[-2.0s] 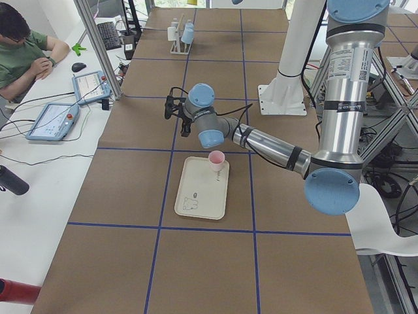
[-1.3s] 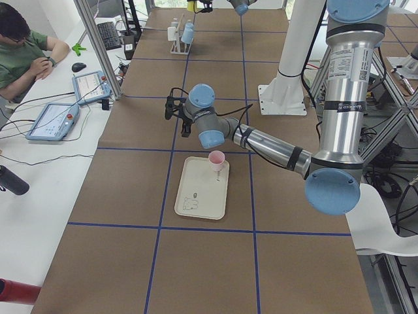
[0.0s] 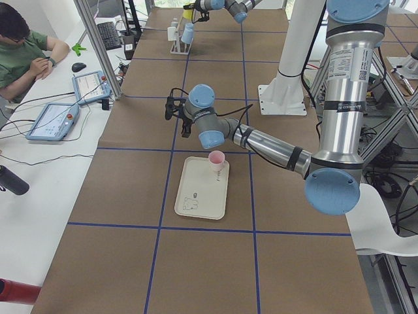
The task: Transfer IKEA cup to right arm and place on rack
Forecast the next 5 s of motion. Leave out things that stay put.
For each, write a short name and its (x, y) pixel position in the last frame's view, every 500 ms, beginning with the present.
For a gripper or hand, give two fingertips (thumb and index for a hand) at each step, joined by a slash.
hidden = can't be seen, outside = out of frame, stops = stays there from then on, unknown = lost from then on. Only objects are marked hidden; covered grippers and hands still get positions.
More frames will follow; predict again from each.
yellow cup: (188, 13) (189, 15) (189, 18) (190, 20) stops
hand on the left: (46, 60)/(48, 63) (40, 55)/(43, 59) (34, 50)/(38, 54) (29, 46)/(34, 50) outside outside outside outside outside outside outside
hand on the right: (40, 72)/(35, 79) (38, 73)/(34, 81) (37, 74)/(33, 82) (34, 76)/(32, 84) (28, 80)/(27, 88) stops
robot's left gripper: (183, 133)/(185, 114) (183, 133)/(185, 114) (183, 133)/(185, 114) (183, 133)/(185, 114) (183, 133)/(185, 115) (184, 134)/(186, 115) (184, 135)/(186, 116) (183, 135)/(185, 117) (182, 139)/(184, 120) (190, 150)/(191, 132) (202, 168)/(204, 150)
robot's right gripper: (191, 7)/(184, 8) (191, 8)/(185, 10) (192, 10)/(185, 12) (193, 13)/(186, 15) (195, 13)/(186, 16) (193, 15)/(184, 17) (196, 23)/(186, 20) (202, 34)/(191, 26) (208, 43)/(198, 37) (216, 56)/(206, 52) (217, 58)/(207, 54)

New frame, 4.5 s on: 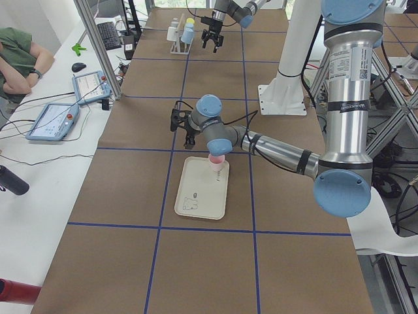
pink cup: (217, 161) (217, 161) (217, 161) (217, 161) (216, 160) (211, 158) (205, 152) (202, 120) (198, 88) (198, 68) (199, 57)
robot's left gripper: (189, 150)/(190, 132) (202, 167)/(204, 150) (212, 172)/(214, 155) (214, 171)/(216, 158) (215, 167)/(216, 164) (213, 166)/(213, 165) (205, 162)/(205, 161) (197, 131)/(197, 130) (197, 96)/(197, 95) (200, 77)/(200, 77) (203, 66)/(203, 65)
robot's right gripper: (216, 56)/(206, 52) (217, 58)/(207, 54) (216, 58)/(207, 54) (215, 57)/(205, 52) (214, 57)/(204, 52) (214, 57)/(204, 52) (213, 58)/(203, 53) (209, 62)/(198, 56) (209, 65)/(197, 58) (211, 65)/(198, 58) (217, 65)/(202, 57)

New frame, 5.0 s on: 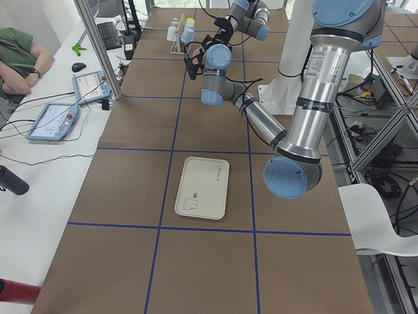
pink cup: (199, 56) (201, 56) (202, 56) (203, 54) (204, 53) (204, 52) (204, 51) (203, 51) (198, 50) (192, 48) (184, 36)
robot's left gripper: (204, 66)/(204, 65) (205, 66)/(205, 65) (208, 66)/(207, 65) (209, 65)/(208, 64) (210, 63)/(210, 63) (210, 62)/(210, 62) (210, 62)/(210, 61) (212, 66)/(209, 54) (209, 77)/(205, 58) (196, 101)/(194, 83) (191, 127)/(192, 109)
robot's right gripper: (217, 65)/(203, 57) (219, 64)/(204, 56) (219, 64)/(204, 56) (219, 64)/(204, 55) (218, 63)/(203, 55) (218, 63)/(203, 54) (214, 62)/(202, 54) (211, 61)/(201, 54) (207, 60)/(197, 53) (196, 54)/(187, 46) (189, 43)/(180, 36)

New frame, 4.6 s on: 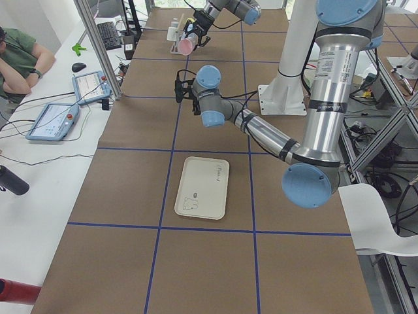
pink cup: (187, 45) (184, 33) (182, 22) (181, 13) (179, 4) (173, 5) (170, 7) (171, 8) (171, 10) stops
robot's left gripper: (194, 108)/(193, 89) (190, 133)/(191, 115) (188, 142)/(190, 124) (184, 155)/(189, 137) stops
robot's right gripper: (194, 52)/(185, 44) (188, 39)/(179, 32) (186, 23)/(176, 18) (183, 8)/(175, 6) (182, 0)/(174, 1) outside (172, 3)/(165, 4) (173, 5)/(166, 6) stops

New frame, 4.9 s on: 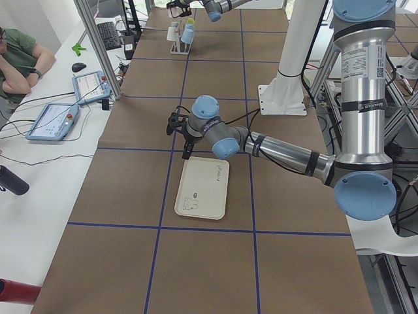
pink cup: (172, 12) (173, 13) (173, 15) (174, 15) (174, 16) (174, 18) (174, 19) stops

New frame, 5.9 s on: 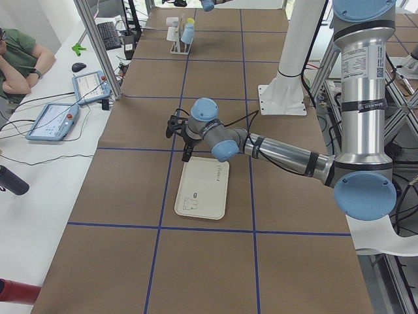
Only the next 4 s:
robot's left gripper: (184, 159)/(189, 141) (180, 160)/(186, 142) (169, 177)/(179, 158) (167, 193)/(179, 174) (177, 208)/(188, 187) (189, 231)/(197, 208) (197, 234)/(203, 210) stops
robot's right gripper: (174, 5)/(164, 3) (177, 7)/(166, 1) (183, 6)/outside (186, 3)/outside (194, 3)/outside (203, 5)/outside (212, 8)/(211, 2) stops

